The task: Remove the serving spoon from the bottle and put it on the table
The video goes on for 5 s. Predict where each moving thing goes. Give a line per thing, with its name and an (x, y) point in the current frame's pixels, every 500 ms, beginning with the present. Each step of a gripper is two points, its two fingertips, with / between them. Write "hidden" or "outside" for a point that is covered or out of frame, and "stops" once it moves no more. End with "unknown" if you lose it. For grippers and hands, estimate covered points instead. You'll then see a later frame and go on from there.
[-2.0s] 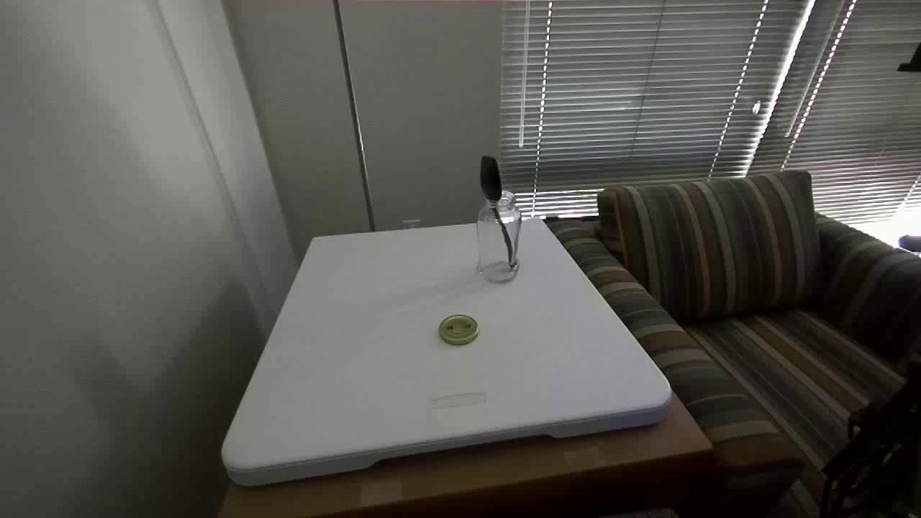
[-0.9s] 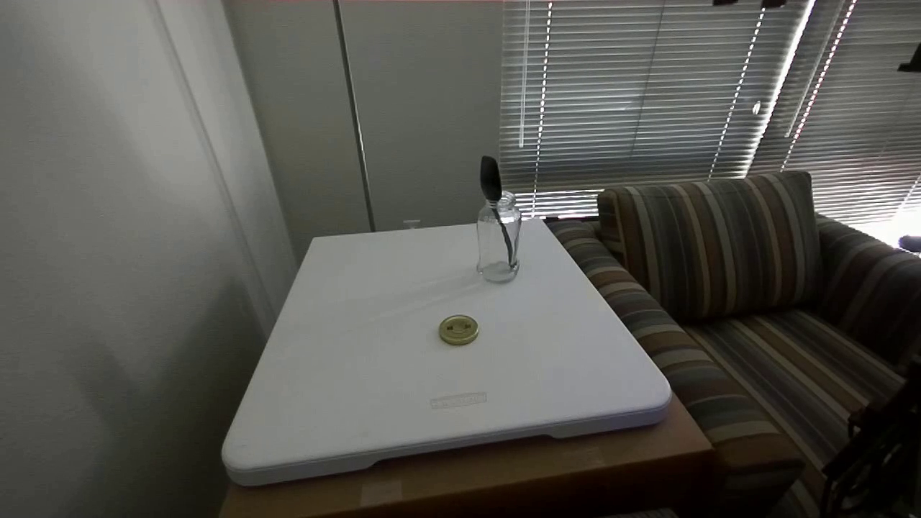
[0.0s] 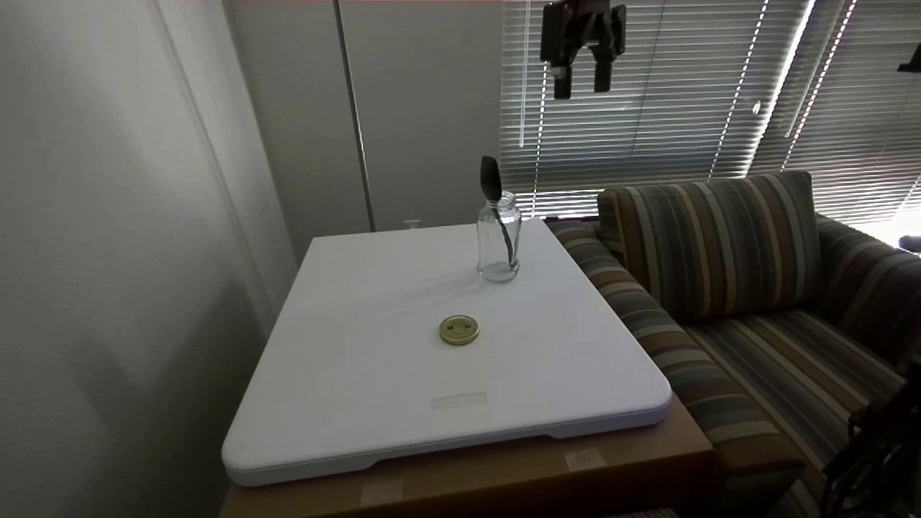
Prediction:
black serving spoon: (497, 204) (497, 204) (497, 204) (497, 204) (497, 204) (501, 194) (512, 181) (513, 159) (511, 134) (509, 106) (507, 68)
clear glass bottle: (498, 237) (498, 237) (498, 237) (498, 237) (498, 237) (508, 231) (527, 220) stops
gripper: (601, 92)/(565, 98) (559, 134)/(525, 142) (535, 146)/(499, 155) (518, 156)/(483, 165) (506, 163)/(483, 169) (492, 165)/(488, 165) (495, 147)/(493, 147) (492, 128)/(491, 128) (502, 99)/(501, 99) (508, 79)/(507, 79) (509, 29)/(508, 28)

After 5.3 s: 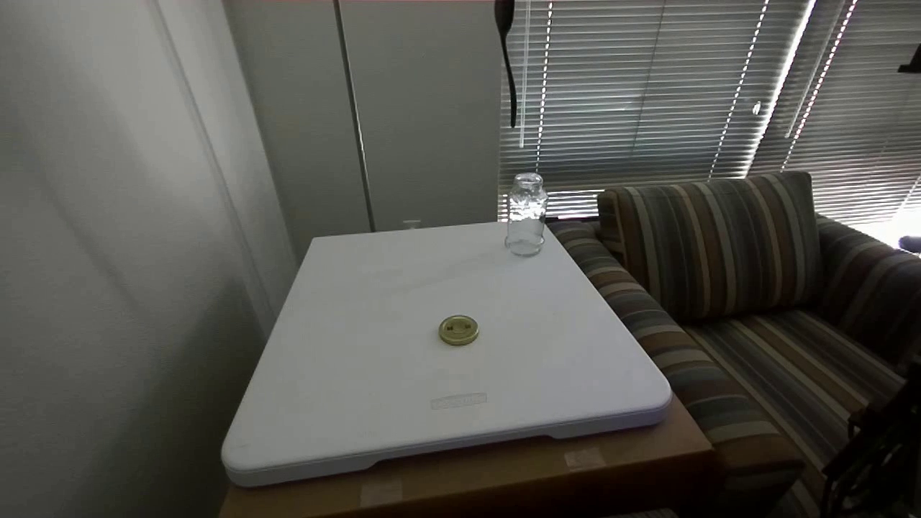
black serving spoon: (507, 43) (497, 72) (490, 119) (470, 147) (454, 180) (449, 222) (452, 254) (465, 270) (483, 282) (497, 286) (495, 285)
gripper: outside (485, 23)/(483, 22) (478, 95)/(477, 96) (454, 125)/(453, 126) (432, 155)/(431, 155) (424, 206)/(423, 206) (426, 246)/(424, 247) (433, 268)/(432, 269) (444, 284)/(439, 289) (452, 295)/(441, 306) (436, 297)/(396, 322)

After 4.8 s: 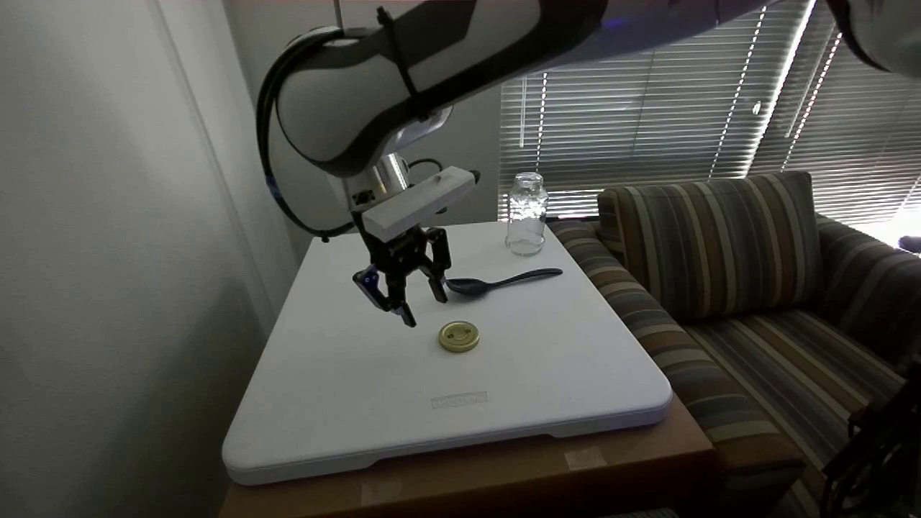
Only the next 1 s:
gripper: (440, 301)/(413, 322) (450, 218)/(400, 237) (500, 78)/(447, 79)

